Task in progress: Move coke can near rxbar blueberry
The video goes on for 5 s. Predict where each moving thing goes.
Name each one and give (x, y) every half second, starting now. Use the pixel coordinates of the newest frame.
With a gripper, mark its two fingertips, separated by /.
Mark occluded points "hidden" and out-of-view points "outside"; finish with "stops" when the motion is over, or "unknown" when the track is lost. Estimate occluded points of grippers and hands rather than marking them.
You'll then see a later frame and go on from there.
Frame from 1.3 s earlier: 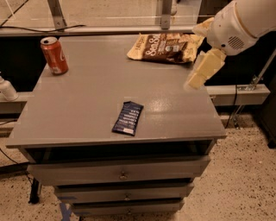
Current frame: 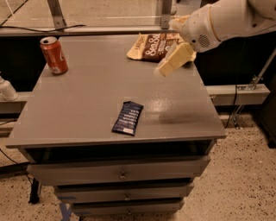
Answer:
robot gripper with yellow fingers: (157, 73)/(170, 23) (127, 75)/(140, 30) (102, 77)/(116, 38) (79, 77)/(96, 43) (64, 71)/(82, 38) (49, 65)/(69, 32) (49, 64)/(69, 31) (62, 68)/(82, 35) (87, 77)/(108, 42) (88, 76)/(108, 42) (78, 71)/(100, 42)

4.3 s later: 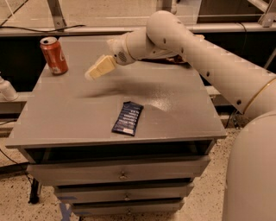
red coke can: (54, 56) (54, 56) (54, 56) (52, 57) (49, 57) (48, 58) (50, 57) (69, 46) (91, 35) (111, 43) (129, 63)
robot gripper with yellow fingers: (87, 77)/(108, 42) (83, 73)/(105, 42) (69, 69)/(91, 42) (53, 68)/(76, 42) (37, 68)/(60, 42) (29, 66)/(49, 44) (37, 61)/(47, 47) (56, 48)/(66, 37) (78, 37)/(87, 27) (97, 44)/(105, 33) (115, 63)/(121, 51)

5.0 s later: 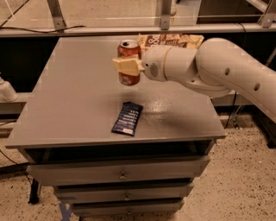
red coke can: (129, 63) (141, 72) (153, 81) (154, 83) (154, 83) (154, 83) (154, 83) (149, 83) (139, 83) stops
robot gripper with yellow fingers: (115, 63)/(121, 51) (127, 72)/(133, 60) (139, 81)/(145, 69) (140, 83)/(147, 71) (140, 83)/(147, 71) (140, 83)/(147, 71) (140, 83)/(147, 71) (131, 89)/(145, 71) (115, 99)/(140, 71) (122, 99)/(151, 70) (146, 98)/(176, 66)

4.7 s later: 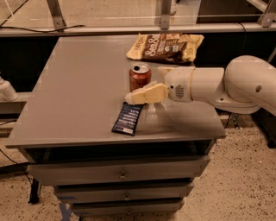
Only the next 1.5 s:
robot gripper with yellow fingers: (128, 99)/(158, 70) (155, 98)/(185, 64) (163, 95)/(191, 58) (163, 91)/(185, 52)

